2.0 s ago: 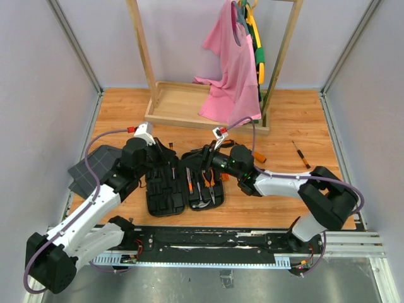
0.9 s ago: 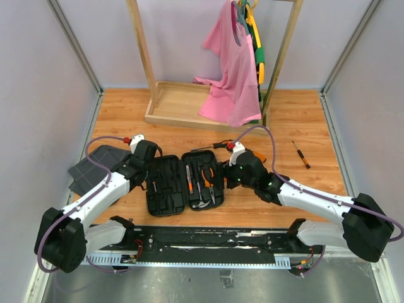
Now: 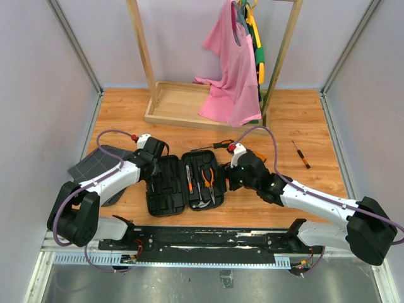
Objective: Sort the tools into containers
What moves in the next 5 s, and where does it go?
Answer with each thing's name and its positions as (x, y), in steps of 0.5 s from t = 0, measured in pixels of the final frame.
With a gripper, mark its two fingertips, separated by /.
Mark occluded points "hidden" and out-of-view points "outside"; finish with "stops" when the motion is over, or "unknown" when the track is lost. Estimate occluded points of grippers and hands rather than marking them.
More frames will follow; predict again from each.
black tool case: (185, 183) (185, 183) (185, 183) (185, 183) (185, 183) (185, 182) (185, 180) (189, 176) (201, 176) (204, 178) (205, 178)
small orange-black precision screwdriver: (151, 177) (152, 177) (152, 177) (152, 177) (152, 177) (152, 176) (154, 173) (161, 165) (174, 163) (177, 164) (177, 164)
robot's left gripper: (149, 169)/(150, 169) (148, 169)/(155, 167) (151, 170)/(154, 169) (149, 173)/(152, 172) (151, 174)/(152, 174) (151, 174)/(152, 174) (154, 171)/(154, 171) (160, 164)/(160, 164) (176, 163)/(177, 162) (178, 164)/(179, 164) (179, 165)/(179, 165)
robot's right gripper: (214, 182)/(226, 176) (215, 184)/(227, 178) (215, 185)/(227, 179) (214, 187)/(226, 181) (213, 188)/(225, 183) (213, 189)/(225, 183) (210, 181)/(223, 175) (211, 182)/(224, 176) (216, 179)/(229, 174) (219, 178)/(233, 174) (220, 177)/(234, 173)

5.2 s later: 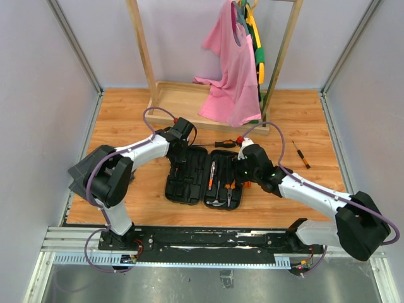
small orange-black precision screwdriver: (177, 164) (178, 164) (180, 165) (180, 165) (178, 166) (174, 170) (173, 172) stops
robot's left gripper: (179, 165)/(180, 166) (179, 165)/(180, 165) (184, 160)/(190, 161) (168, 157)/(175, 157) (167, 167)/(174, 165) (168, 182)/(176, 180) (162, 184)/(172, 179) (156, 157)/(169, 153) (147, 150)/(162, 148) stops
robot's right gripper: (221, 176)/(234, 173) (221, 176)/(234, 173) (222, 174)/(236, 171) (238, 174)/(253, 173) (238, 177)/(249, 177) (229, 175)/(239, 173) (233, 167)/(247, 163) (262, 150)/(282, 150) (287, 147)/(306, 154) (298, 146)/(313, 154) (296, 151)/(307, 156)

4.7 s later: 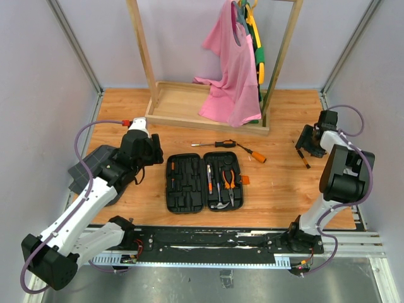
small orange-black precision screwdriver: (301, 155) (301, 155) (294, 154) (287, 156) (273, 162) (241, 161) (219, 154) (213, 149) (206, 141) (193, 135) (187, 151)
robot's left gripper: (147, 152)/(162, 151) (147, 153)/(162, 151) (147, 153)/(162, 151) (147, 152)/(162, 151) (154, 149)/(169, 148) (187, 156)/(199, 159) (205, 164)/(215, 168) (212, 168)/(214, 168) (205, 162)/(207, 163) (187, 142)/(189, 143) (175, 158)/(176, 160)
robot's right gripper: (297, 149)/(310, 154) (296, 153)/(305, 156) (296, 153)/(299, 154) (285, 160)/(287, 161) (271, 161)/(273, 162) (236, 161)/(238, 162) (214, 154)/(216, 154) (210, 152)/(212, 152) (215, 155)/(223, 153) (235, 154)/(248, 146) (231, 158)/(244, 148)

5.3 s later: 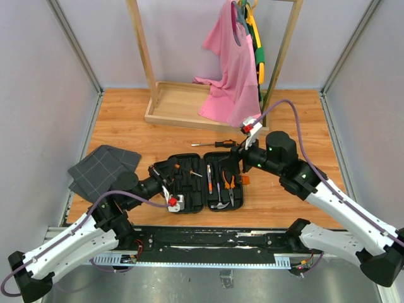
small orange-black precision screwdriver: (187, 170) (191, 181) (193, 181) (194, 181) (204, 175) (214, 169) (220, 166) (222, 165) (223, 166) (223, 167) (219, 168)
robot's left gripper: (176, 160)/(177, 162) (183, 167)/(182, 168) (183, 167)/(183, 168) (184, 167)/(183, 168) (184, 166)/(182, 170) (184, 162)/(181, 172) (180, 146)/(195, 168) (169, 140)/(192, 148) (152, 142)/(171, 137) (157, 154)/(174, 144) (155, 151)/(172, 140)
robot's right gripper: (219, 162)/(230, 151) (193, 178)/(199, 167) (185, 182)/(189, 175) (185, 181)/(188, 176) (186, 180)/(187, 178) (197, 172)/(199, 171) (218, 163)/(220, 163) (221, 164)/(222, 164) (222, 164)/(224, 164) (221, 165)/(223, 165) (217, 166)/(219, 166)

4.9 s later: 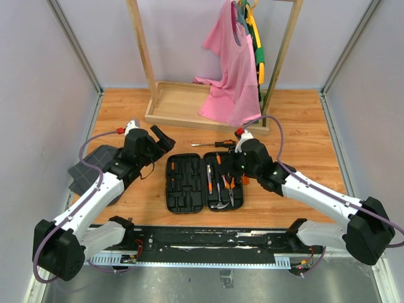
small orange-black precision screwdriver: (221, 169) (213, 166) (199, 163) (188, 164) (184, 168) (180, 172) stops
robot's left gripper: (157, 152)/(173, 140) (145, 135)/(164, 126) (126, 139)/(146, 128) (120, 143)/(140, 132) (120, 143)/(140, 133) (120, 143)/(140, 133) (120, 143)/(140, 133) (121, 143)/(140, 132) (130, 145)/(149, 138) (161, 156)/(178, 153) (175, 165)/(184, 164)
robot's right gripper: (219, 167)/(221, 166) (211, 164)/(212, 164) (197, 161)/(199, 161) (187, 162)/(188, 162) (181, 166)/(182, 166) (178, 167)/(181, 167) (177, 167)/(181, 167) (186, 161)/(192, 161) (209, 163)/(224, 160) (238, 161)/(260, 161) (241, 162)/(262, 163)

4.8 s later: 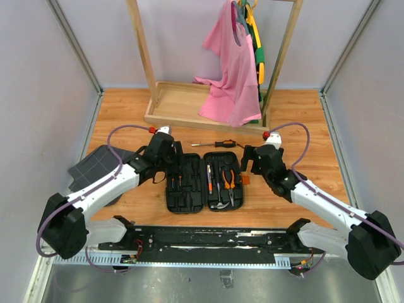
robot's left gripper: (173, 164)/(186, 162) (175, 165)/(182, 164) (176, 168)/(182, 168) (178, 169)/(181, 169) (178, 170)/(182, 170) (178, 171)/(183, 171) (179, 171)/(182, 171) (179, 172)/(181, 172) stops
robot's right gripper: (243, 160)/(264, 161) (239, 166)/(259, 166) (239, 167)/(258, 167) (238, 168)/(258, 168) stops

